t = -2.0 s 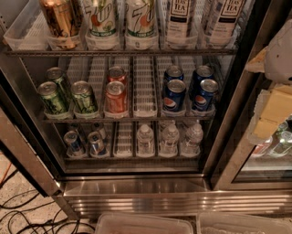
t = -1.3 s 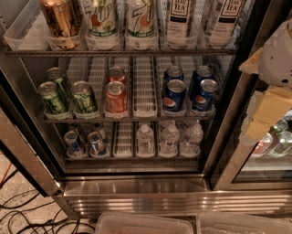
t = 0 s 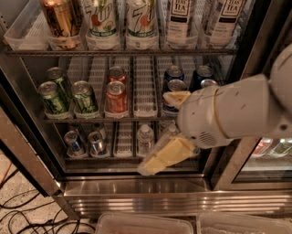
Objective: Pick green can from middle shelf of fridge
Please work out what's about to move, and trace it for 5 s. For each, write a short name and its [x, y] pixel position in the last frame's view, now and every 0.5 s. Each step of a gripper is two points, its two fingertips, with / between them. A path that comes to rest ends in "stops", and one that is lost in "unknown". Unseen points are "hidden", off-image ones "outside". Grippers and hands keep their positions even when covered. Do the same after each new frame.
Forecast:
robot gripper: [164, 96]/[141, 171] [156, 89]/[128, 164] [152, 99]/[120, 169] [147, 94]/[108, 154] [147, 82]/[106, 137] [149, 77]/[106, 128] [150, 78]/[103, 128] [144, 96]/[90, 140] [136, 96]/[79, 138] [135, 97]/[78, 138] [129, 105]/[73, 144]

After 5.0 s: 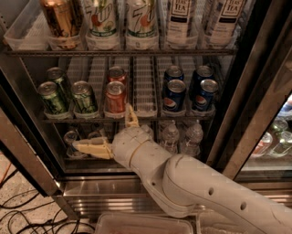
robot gripper: [129, 105]/[73, 144] [118, 107]/[64, 149] [112, 107]/[55, 148] [120, 105]/[63, 142] [121, 105]/[71, 136] [115, 107]/[76, 130] [107, 109]/[84, 123] [110, 107]/[80, 125] [109, 103]/[78, 122] [102, 97]/[75, 118] [97, 91]/[70, 112]

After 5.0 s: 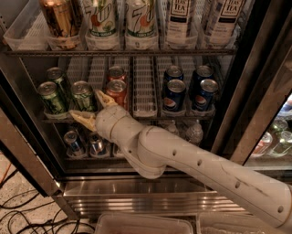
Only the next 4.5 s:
green can: [84, 98] [84, 98] [84, 98] [84, 98] [84, 98] [84, 97] [83, 95] [78, 91] [75, 97] [78, 106]
robot gripper: [97, 91]/[70, 112] [96, 90]/[68, 110] [95, 88]/[67, 109] [95, 88]/[67, 106] [94, 90]/[70, 104] [94, 88]/[70, 103] [92, 85]/[68, 101] [87, 80]/[63, 98] [84, 85]/[60, 104] [86, 93]/[62, 115]

